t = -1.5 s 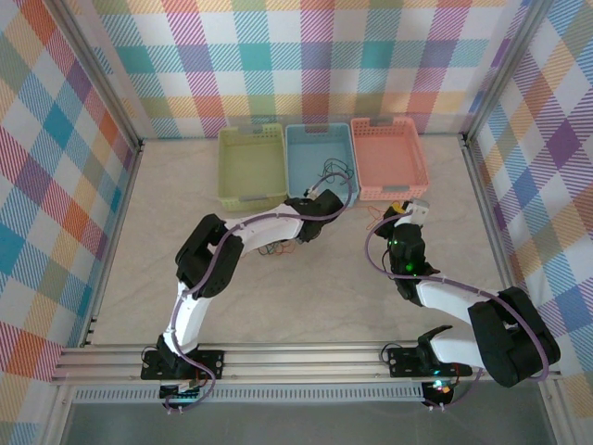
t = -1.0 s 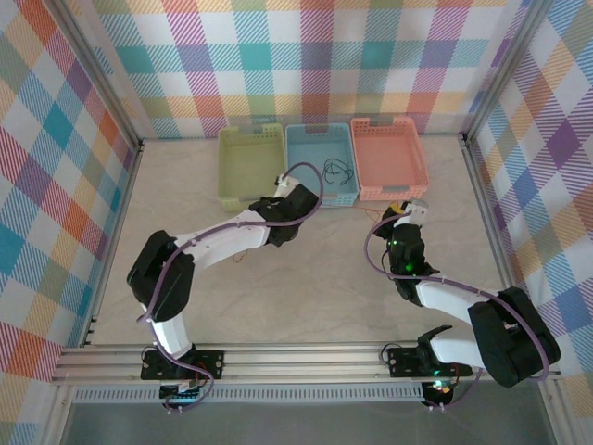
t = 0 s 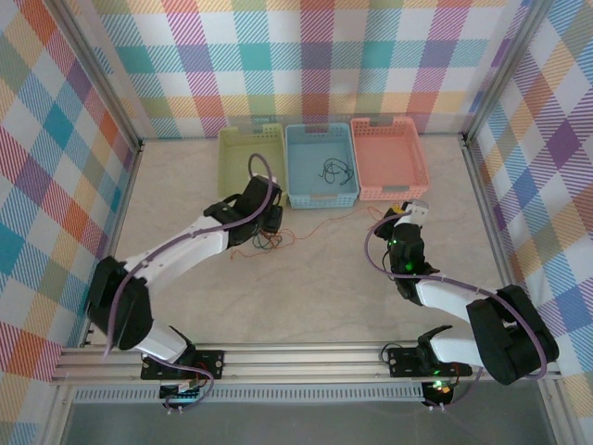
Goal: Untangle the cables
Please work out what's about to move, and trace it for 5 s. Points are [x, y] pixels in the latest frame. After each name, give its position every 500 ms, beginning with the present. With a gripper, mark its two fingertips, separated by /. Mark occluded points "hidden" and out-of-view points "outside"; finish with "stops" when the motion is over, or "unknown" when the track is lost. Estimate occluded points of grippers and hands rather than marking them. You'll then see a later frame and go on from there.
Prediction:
orange cable: [324, 224] [321, 229] [318, 233] [315, 237] [318, 237] [320, 237] [318, 242] [320, 244] [324, 244] [323, 248] [319, 252]
orange cable: [263, 245] [263, 244] [263, 243] [263, 242] [263, 242] [263, 242] [280, 248] [289, 246] [294, 244] [295, 248] [293, 255]
green cable: [263, 240] [263, 240] [264, 241] [264, 241] [264, 241] [264, 241] [289, 245] [301, 242] [306, 240] [308, 243] [305, 247]
black cable: [268, 238] [268, 238] [269, 237] [270, 236] [270, 236] [270, 236] [281, 237] [294, 237] [306, 237] [310, 239] [307, 242]
robot's left gripper: [259, 210]/[274, 213] [254, 218]/[272, 218] [239, 225]/[259, 224] [233, 221]/[254, 219] [232, 220]/[252, 218] [231, 220]/[252, 218] [233, 221]/[257, 219] [260, 222]/[283, 226] [280, 226]/[302, 236] [293, 216]/[312, 230] [300, 208]/[318, 223]
robot's right gripper: [395, 207]/[396, 208] [388, 203]/[403, 207] [309, 212]/[320, 201] [305, 243]/[306, 225] [303, 249]/[300, 233] [305, 246]/[304, 242] [304, 225]/[305, 224] [308, 222]/[308, 222] [314, 214]/[315, 213] [312, 216]/[312, 215] [310, 220]/[310, 220]

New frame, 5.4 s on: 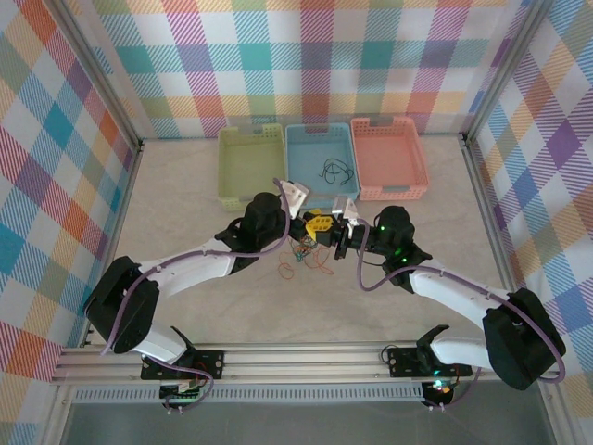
orange cable: [316, 256] [323, 261] [331, 265] [344, 259] [354, 245] [338, 225] [324, 218] [313, 231] [302, 244] [301, 254] [318, 259]
orange cable: [292, 260] [278, 246] [264, 233] [256, 231] [254, 237] [263, 247] [268, 257] [266, 269] [264, 280] [266, 292] [274, 304]
green cable: [302, 250] [286, 236] [270, 222] [262, 219] [260, 226] [265, 244] [268, 260] [267, 271] [266, 282] [269, 290] [278, 292]
black cable: [305, 244] [291, 233] [278, 223] [273, 220] [274, 227] [275, 254] [279, 269] [287, 267] [295, 265] [297, 267] [291, 273]
robot's left gripper: [301, 199]/[318, 210] [282, 189]/[298, 196] [260, 195]/[277, 199] [255, 200]/[271, 203] [251, 205]/[274, 211] [254, 217]/[281, 230] [257, 224]/[275, 234] [265, 231]/[281, 241] [250, 223]/[272, 229] [229, 226]/[255, 227] [252, 254]/[273, 256]
robot's right gripper: [307, 227]/[307, 226] [308, 229]/[309, 229] [328, 231]/[328, 230] [356, 221]/[357, 220] [350, 204]/[351, 204] [340, 175]/[341, 175] [387, 154]/[388, 154] [396, 167]/[396, 167] [315, 184]/[315, 183] [317, 203]/[317, 202] [349, 208]/[349, 207]

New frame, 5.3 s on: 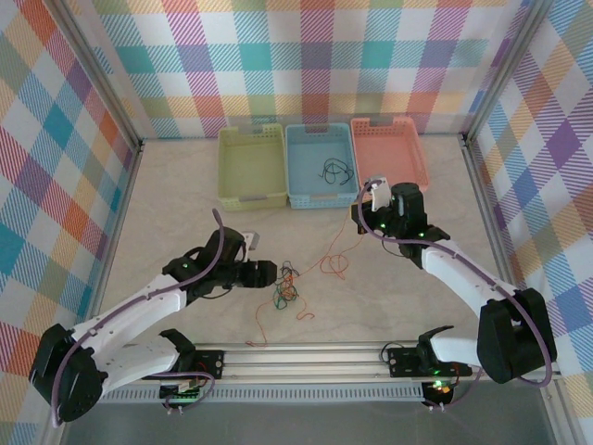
orange cable: [328, 261] [330, 262] [331, 262] [331, 262] [334, 256] [348, 247] [367, 251] [370, 247] [374, 228] [351, 205] [306, 166]
orange cable: [278, 311] [282, 312] [284, 312] [284, 312] [277, 300] [246, 276] [209, 271] [240, 274] [256, 274] stops
green cable: [283, 294] [287, 293] [289, 293] [288, 292] [279, 279] [243, 251] [198, 238] [225, 242] [248, 241] stops
black cable: [287, 276] [289, 276] [290, 275] [290, 276] [289, 271] [262, 261] [202, 264] [236, 267] [261, 267] stops
robot's left gripper: [255, 272]/[275, 273] [268, 292]/[284, 293] [271, 284]/[285, 285] [280, 297]/[293, 299] [275, 286]/[275, 286] [223, 259]/[224, 259] [185, 250]/[186, 250] [223, 252]/[223, 252] [247, 249]/[247, 249] [245, 254]/[246, 254] [242, 255]/[243, 255]
robot's right gripper: [352, 206]/[352, 206] [352, 206]/[352, 205] [352, 207]/[352, 207] [352, 208]/[352, 207] [361, 207]/[361, 206] [411, 212]/[411, 212] [423, 217]/[424, 217] [408, 197]/[408, 197] [391, 165]/[391, 165] [361, 126]/[362, 126] [309, 84]/[309, 84]

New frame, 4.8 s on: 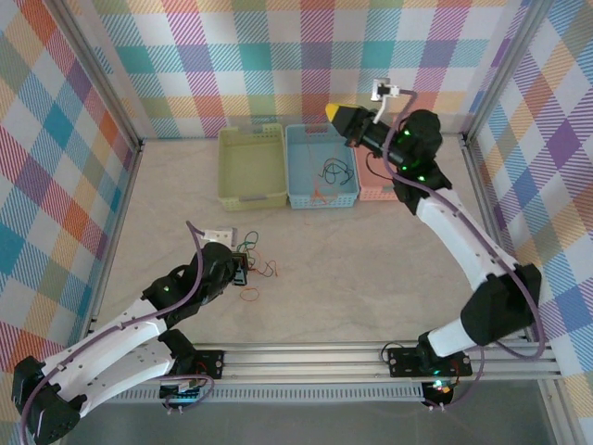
orange cable: [317, 181] [290, 145] [267, 130] [265, 169] [267, 177] stops
orange cable: [256, 277] [255, 277] [254, 276] [254, 276] [254, 277] [256, 279] [264, 282] [287, 282] [301, 279] stops
green cable: [247, 245] [245, 244] [244, 243] [244, 243] [245, 243] [250, 246] [261, 249] [284, 251] [296, 246] [296, 239] [298, 252]
black cable: [262, 267] [261, 266] [259, 266] [259, 266] [260, 267] [262, 269] [271, 273] [297, 273] [304, 268] [299, 265] [301, 277]
robot's left gripper: [243, 255]/[243, 255] [240, 254]/[241, 254] [239, 254]/[239, 254] [239, 254]/[239, 254] [239, 253]/[239, 253] [241, 255]/[242, 255] [254, 259]/[254, 259] [283, 253]/[284, 253] [292, 255]/[293, 255] [292, 258]/[292, 258] [292, 260]/[292, 260]
robot's right gripper: [329, 107]/[329, 107] [293, 60]/[294, 60] [267, 51]/[267, 51] [257, 118]/[266, 120] [272, 129]/[281, 127] [282, 190]/[289, 186] [279, 221]/[285, 214] [298, 249]/[304, 234] [301, 243]/[307, 232] [306, 236]/[308, 233] [310, 232]/[310, 231]

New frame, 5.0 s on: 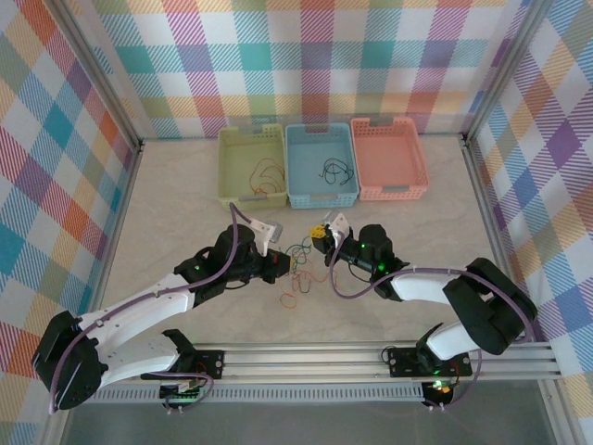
orange cable: [302, 281] [299, 277] [296, 277] [292, 277] [288, 277] [293, 269] [303, 261] [311, 254] [312, 255] [313, 257] [316, 266]
green cable: [298, 252] [291, 246] [288, 244] [285, 243] [282, 242] [282, 242] [287, 250] [292, 257] [290, 260] [289, 263] hidden
black cable: [301, 277] [295, 272] [292, 269] [288, 267] [285, 265] [285, 262] [290, 262] [292, 262] [287, 264] stops
robot's left gripper: [292, 260]/[292, 260] [285, 256]/[285, 256] [277, 252]/[278, 253] [276, 253]/[277, 253] [276, 254]/[276, 254] [276, 253]/[276, 254] [270, 253]/[279, 256] [268, 253]/[286, 258] [295, 240]/[312, 245] [304, 242]/[306, 243] [305, 248]/[306, 248]
robot's right gripper: [310, 232]/[310, 231] [312, 230]/[313, 229] [317, 224]/[318, 223] [297, 253]/[302, 238] [290, 257]/[294, 247] [307, 237]/[307, 236] [314, 231]/[314, 230] [314, 230]/[315, 230] [312, 232]/[312, 231] [312, 231]/[312, 231] [307, 237]/[313, 228]

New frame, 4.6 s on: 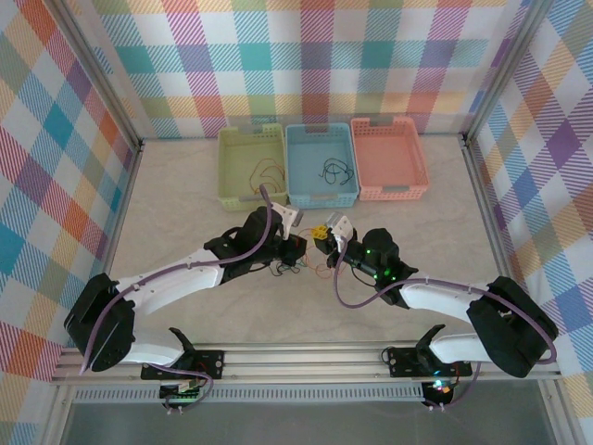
orange cable: [313, 257] [316, 269] [320, 281] [320, 285] [322, 283] [301, 262] [281, 247] [263, 234] [250, 225] [237, 217] [245, 197]
black cable: [282, 266] [286, 263] [291, 259] [295, 257] stops
robot's left gripper: [305, 244]/[306, 244] [306, 249]/[306, 249] [307, 257]/[307, 257] [316, 270]/[316, 270] [310, 265]/[310, 266] [278, 256]/[279, 256] [241, 241]/[241, 241] [223, 233]/[223, 233] [228, 218]/[229, 218] [232, 161]/[233, 161] [227, 102]/[228, 102]
robot's right gripper: [312, 231]/[312, 231] [306, 238]/[313, 229] [302, 240]/[309, 230] [307, 231]/[312, 225] [323, 226]/[329, 222] [339, 221]/[343, 220] [350, 223]/[353, 222] [362, 225]/[365, 225] stops

